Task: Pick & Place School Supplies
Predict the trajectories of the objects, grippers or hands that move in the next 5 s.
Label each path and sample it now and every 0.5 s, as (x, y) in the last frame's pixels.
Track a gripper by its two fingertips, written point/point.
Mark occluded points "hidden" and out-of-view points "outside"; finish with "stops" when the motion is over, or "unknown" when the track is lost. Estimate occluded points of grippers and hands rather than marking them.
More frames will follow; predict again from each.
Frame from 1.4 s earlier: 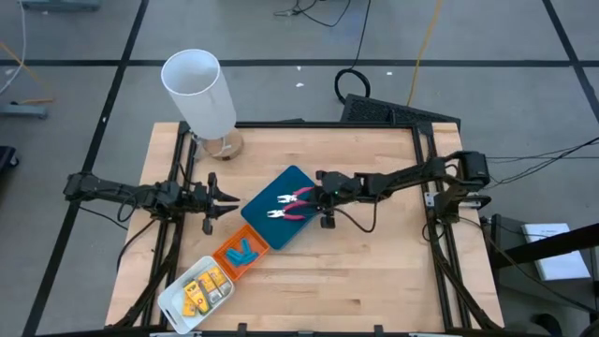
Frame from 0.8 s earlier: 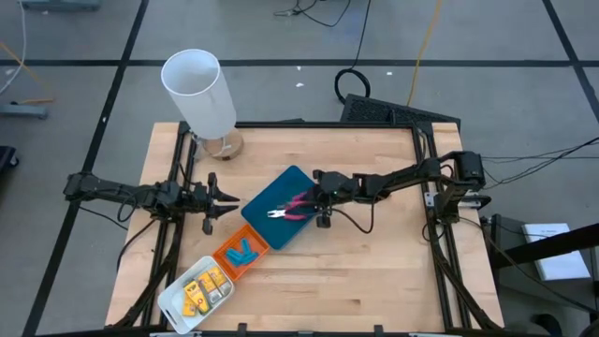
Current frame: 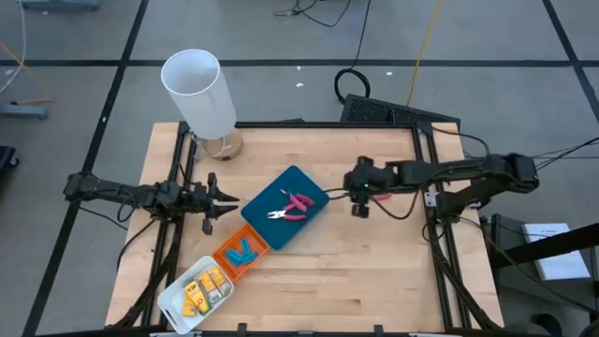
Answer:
pink-handled pliers: (375, 193) (375, 193) (375, 193) (374, 193) (372, 193) (370, 193) (363, 193) (338, 189) (318, 188) (305, 193) (291, 198)
robot's right gripper: (344, 193)/(345, 185) (370, 202)/(373, 189) (375, 204)/(378, 193) (377, 207)/(378, 201) (376, 205)/(377, 203) (373, 204)/(373, 202) (367, 201)/(367, 199) (338, 194)/(339, 191) (314, 195)/(315, 193) (295, 203)/(295, 201) (296, 206)/(296, 197)

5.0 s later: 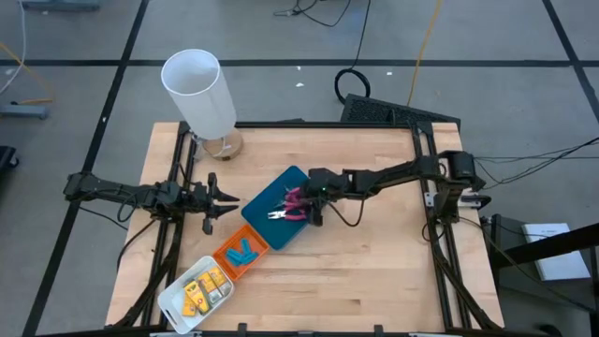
robot's right gripper: (296, 206)/(296, 197) (314, 201)/(314, 188) (349, 210)/(347, 197) (367, 207)/(365, 194) (370, 209)/(369, 195) (370, 206)/(370, 193) stops

